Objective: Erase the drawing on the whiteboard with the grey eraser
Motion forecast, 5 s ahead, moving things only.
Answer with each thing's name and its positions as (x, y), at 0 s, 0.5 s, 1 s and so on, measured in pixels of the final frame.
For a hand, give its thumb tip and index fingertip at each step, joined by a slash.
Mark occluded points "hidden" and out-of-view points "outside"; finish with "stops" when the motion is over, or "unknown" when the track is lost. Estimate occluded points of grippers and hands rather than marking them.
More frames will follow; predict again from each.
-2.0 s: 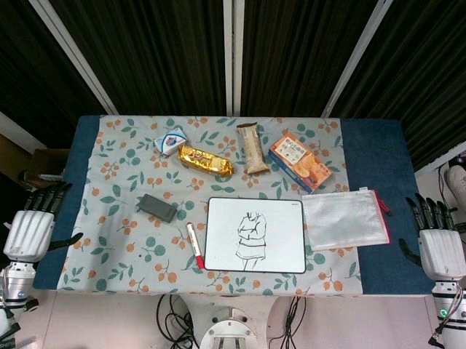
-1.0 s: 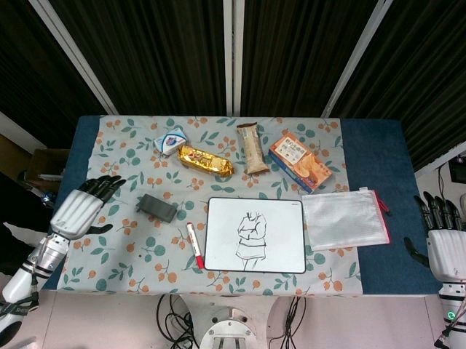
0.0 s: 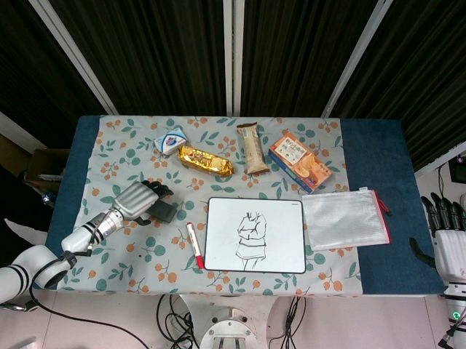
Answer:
grey eraser: (157, 208) (157, 208) (157, 208) (158, 208) (167, 211) (189, 227) (207, 252) (218, 260) (226, 258) (234, 250) (236, 232)
left robot hand: (150, 222)/(173, 193) (155, 220)/(173, 200) (154, 218)/(170, 200) (155, 218)/(168, 198) (164, 221)/(178, 201) (185, 237)/(201, 218) (202, 262)/(220, 244) (213, 270)/(232, 252) (222, 267)/(240, 250) (231, 260)/(248, 243) (233, 241)/(249, 223)
right robot hand: (411, 238)/(422, 196) (417, 244)/(427, 203) (415, 243)/(426, 202) (413, 243)/(423, 202) (412, 242)/(423, 200) (414, 238)/(426, 198) (418, 236)/(432, 195) (424, 233)/(438, 193) (435, 228)/(449, 190) (438, 229)/(450, 191) (440, 231)/(452, 193)

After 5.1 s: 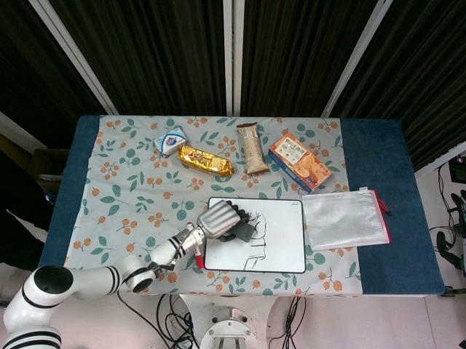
grey eraser: (236, 228) (234, 212) (250, 232) (258, 247) (262, 238) (262, 224) (260, 210) (260, 211) (263, 239) (255, 258) (256, 260)
left robot hand: (234, 237)/(248, 219) (234, 222)/(246, 203) (248, 241)/(263, 222) (256, 257)/(273, 238) (260, 247)/(276, 230) (260, 233)/(276, 215) (259, 219)/(274, 200) (259, 221)/(274, 202) (260, 248)/(277, 230) (252, 266)/(268, 249) (253, 270)/(269, 253)
right robot hand: (441, 232)/(452, 193) (439, 232)/(450, 194) (440, 233)/(451, 195) (441, 234)/(453, 196) (443, 233)/(454, 195) (445, 233)/(458, 195) (447, 233)/(461, 195) (448, 234)/(462, 195) (445, 234)/(458, 196) (438, 233)/(450, 194) (439, 233)/(451, 194)

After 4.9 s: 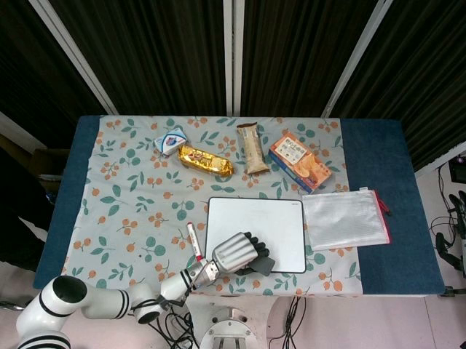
grey eraser: (256, 261) (256, 258) (259, 250) (255, 236) (246, 249) (229, 251) (228, 254) (238, 260) (246, 263) (233, 252) (228, 252)
left robot hand: (253, 270)/(269, 253) (253, 268)/(269, 251) (257, 260)/(272, 242) (254, 246)/(268, 228) (243, 258)/(258, 240) (226, 260)/(244, 243) (225, 264)/(243, 247) (234, 270)/(252, 253) (243, 272)/(261, 255) (230, 261)/(248, 244) (224, 260)/(242, 243)

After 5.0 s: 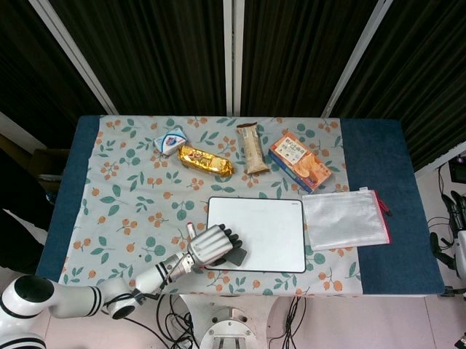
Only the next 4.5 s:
grey eraser: (228, 252) (242, 262) (249, 265) (243, 260) (229, 252) (223, 216) (175, 185) (169, 194) stops
left robot hand: (224, 260)/(242, 243) (239, 272)/(256, 254) (246, 274)/(263, 256) (240, 270)/(257, 253) (226, 261)/(243, 244) (221, 225)/(234, 204) (178, 196)/(184, 174) (169, 205)/(179, 180) (158, 210)/(167, 169) (131, 210)/(120, 161)

